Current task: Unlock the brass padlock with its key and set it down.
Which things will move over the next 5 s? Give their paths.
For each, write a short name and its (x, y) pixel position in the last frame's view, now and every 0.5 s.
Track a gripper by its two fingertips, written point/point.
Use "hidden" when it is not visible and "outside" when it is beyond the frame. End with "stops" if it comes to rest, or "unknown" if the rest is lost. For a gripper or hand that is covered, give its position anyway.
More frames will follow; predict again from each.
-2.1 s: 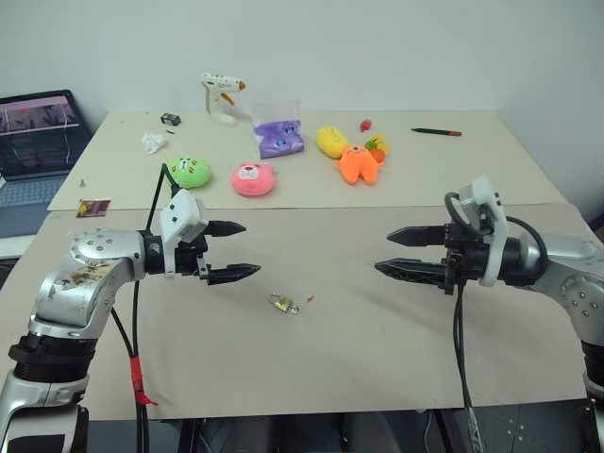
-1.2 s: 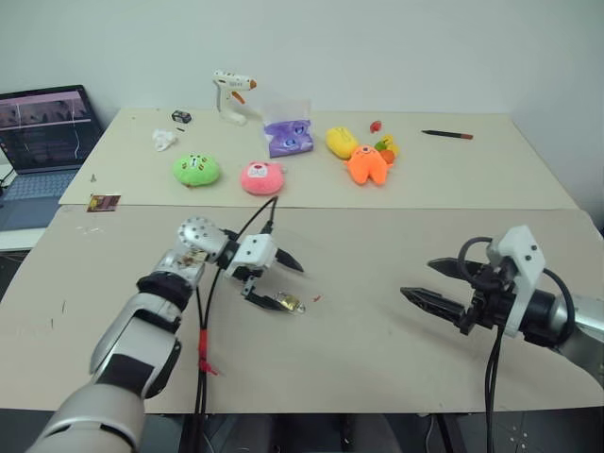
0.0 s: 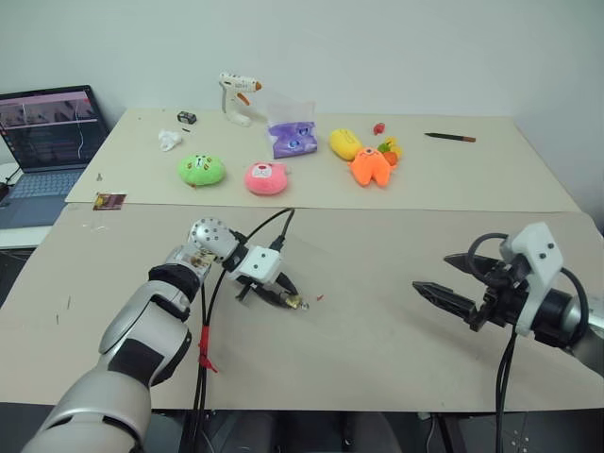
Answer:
brass padlock: (292, 300) (318, 277) (321, 286) (324, 284) (331, 279) (332, 273) (335, 272) (336, 271) (335, 269) (332, 255) (337, 263)
small silver key: (304, 306) (334, 280) (337, 288) (340, 287) (347, 284) (350, 277) (353, 276) (354, 274) (353, 271) (349, 257) (355, 268)
left gripper: (298, 295)/(291, 307) (326, 271)/(321, 284) (327, 277)/(323, 294) (329, 277)/(325, 289) (336, 272)/(332, 284) (338, 266)/(334, 279) (341, 264)/(337, 277) (342, 263)/(338, 276) (340, 261)/(337, 274) (337, 248)/(334, 260) (342, 255)/(339, 269)
right gripper: (444, 258)/(412, 283) (430, 258)/(403, 273) (394, 270)/(375, 283) (352, 280)/(337, 306) (353, 273)/(340, 290) (350, 276)/(343, 286) (350, 276)/(345, 282) (353, 273)/(350, 278) (350, 270)/(349, 271) (347, 255)/(345, 258) (351, 265)/(347, 272)

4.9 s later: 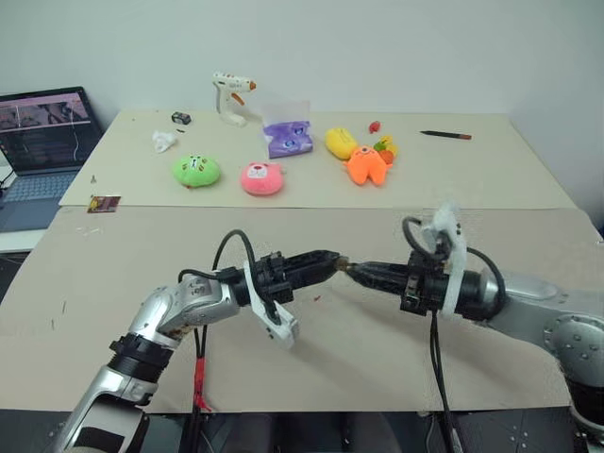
brass padlock: (335, 261) (342, 267) (343, 266) (343, 265) (342, 265) (341, 265) (342, 258) (350, 271) (349, 278) (348, 279) (347, 272)
small silver key: (353, 267) (360, 270) (360, 269) (360, 268) (360, 268) (360, 268) (363, 263) (373, 276) (372, 282) (372, 283) (371, 277)
left gripper: (341, 254)/(337, 267) (347, 259)/(344, 272) (348, 258)/(344, 271) (347, 258)/(344, 271) (347, 258)/(343, 272) (345, 259)/(342, 274) (328, 240)/(332, 281) (301, 257)/(312, 280) (321, 267)/(323, 271) (336, 281)/(336, 285) (344, 272)/(344, 277)
right gripper: (347, 265)/(345, 271) (361, 261)/(351, 273) (358, 253)/(346, 267) (352, 261)/(337, 276) (350, 263)/(339, 274) (349, 264)/(341, 274) (349, 259)/(340, 268) (358, 270)/(349, 280) (357, 277)/(349, 288) (357, 277)/(348, 288) (357, 271)/(347, 281)

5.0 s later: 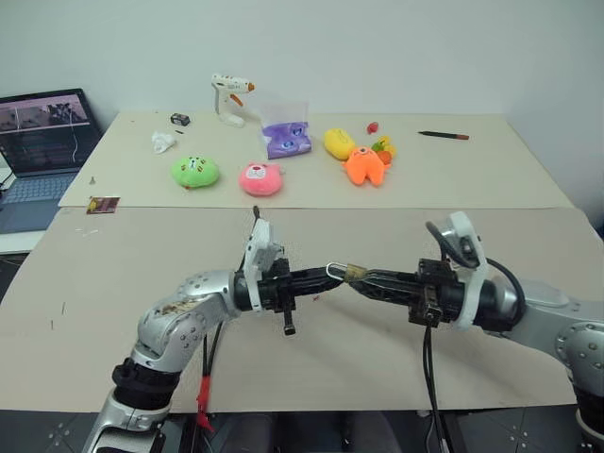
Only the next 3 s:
brass padlock: (347, 272) (354, 270) (355, 281) (353, 291) (343, 293) (341, 308) (343, 308)
small silver key: (371, 277) (377, 276) (377, 288) (374, 298) (364, 299) (358, 308) (359, 307)
left gripper: (344, 272)/(344, 277) (350, 273)/(350, 277) (353, 269)/(353, 274) (330, 260)/(335, 277) (283, 242)/(299, 292) (282, 250)/(307, 299) (286, 244)/(311, 288)
right gripper: (357, 271)/(347, 281) (361, 270)/(353, 280) (362, 281)/(354, 292) (361, 292)/(353, 302) (352, 295)/(345, 305) (347, 306)/(343, 315) (424, 302)/(418, 321)

